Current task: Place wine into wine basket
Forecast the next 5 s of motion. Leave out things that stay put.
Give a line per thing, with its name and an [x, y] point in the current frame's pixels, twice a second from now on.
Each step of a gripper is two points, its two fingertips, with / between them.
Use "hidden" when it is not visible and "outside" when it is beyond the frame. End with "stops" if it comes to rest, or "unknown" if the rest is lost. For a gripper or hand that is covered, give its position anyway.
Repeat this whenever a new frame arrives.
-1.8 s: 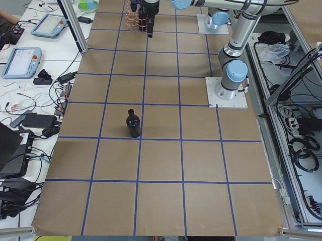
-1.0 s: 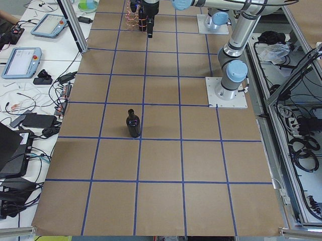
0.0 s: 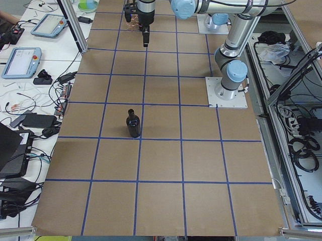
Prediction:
dark wine bottle: [133, 125] [133, 125] [133, 125] [133, 125] [133, 125] [133, 125] [133, 125] [133, 124] [133, 124] [133, 123] [136, 100]
robot's left gripper: [146, 47]/[145, 35] [143, 76]/[143, 62] [136, 102]/[139, 87] [131, 116]/[134, 101] [130, 119]/[131, 104] [131, 121]/[132, 108] [133, 122]/[134, 110] [131, 122]/[132, 111] [130, 121]/[131, 113] [130, 119]/[131, 113] [128, 96]/[129, 91]

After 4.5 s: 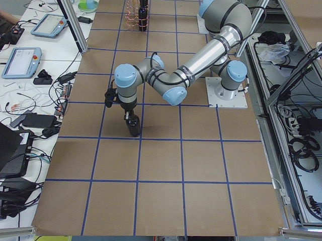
dark wine bottle: [133, 124] [136, 101] [139, 79] [143, 60] [150, 56] [156, 53] [160, 52] [163, 51] stops
robot's left gripper: [130, 119]/[131, 114] [128, 97]/[129, 92] [132, 70]/[133, 65] [141, 52]/[141, 48] [150, 44]/[151, 40] [155, 44]/[156, 41] [159, 41]/[159, 38] [160, 42]/[161, 39] stops

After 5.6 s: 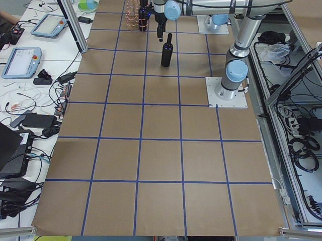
robot's left gripper: [161, 40]/[163, 32] [153, 32]/[153, 23] [150, 44]/[147, 34] [152, 45]/[149, 34] [155, 44]/[152, 33] [158, 44]/[154, 33] stops
robot's right gripper: outside outside outside outside outside [152, 10]/[153, 3] [162, 27]/[163, 19] [163, 36]/[164, 27] [164, 41]/[164, 32] [165, 43]/[166, 35] [166, 43]/[166, 38]

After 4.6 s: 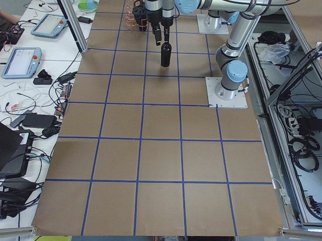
dark wine bottle: [166, 52] [165, 49] [164, 46] [161, 32] [159, 15] hidden hidden hidden [142, 6] [142, 8] [142, 10]
robot's left gripper: [158, 45]/[155, 34] [158, 45]/[155, 34] [159, 45]/[155, 34] [158, 45]/[155, 35] [159, 46]/[155, 35] [159, 46]/[155, 35] [159, 46]/[155, 35] [159, 46]/[155, 35] [158, 46]/[155, 35] [155, 44]/[153, 33] [154, 36]/[154, 26]
robot's right gripper: [166, 44]/[166, 36] [166, 42]/[166, 39] [165, 40]/[166, 37] [160, 17]/[160, 14] outside outside outside outside outside outside outside

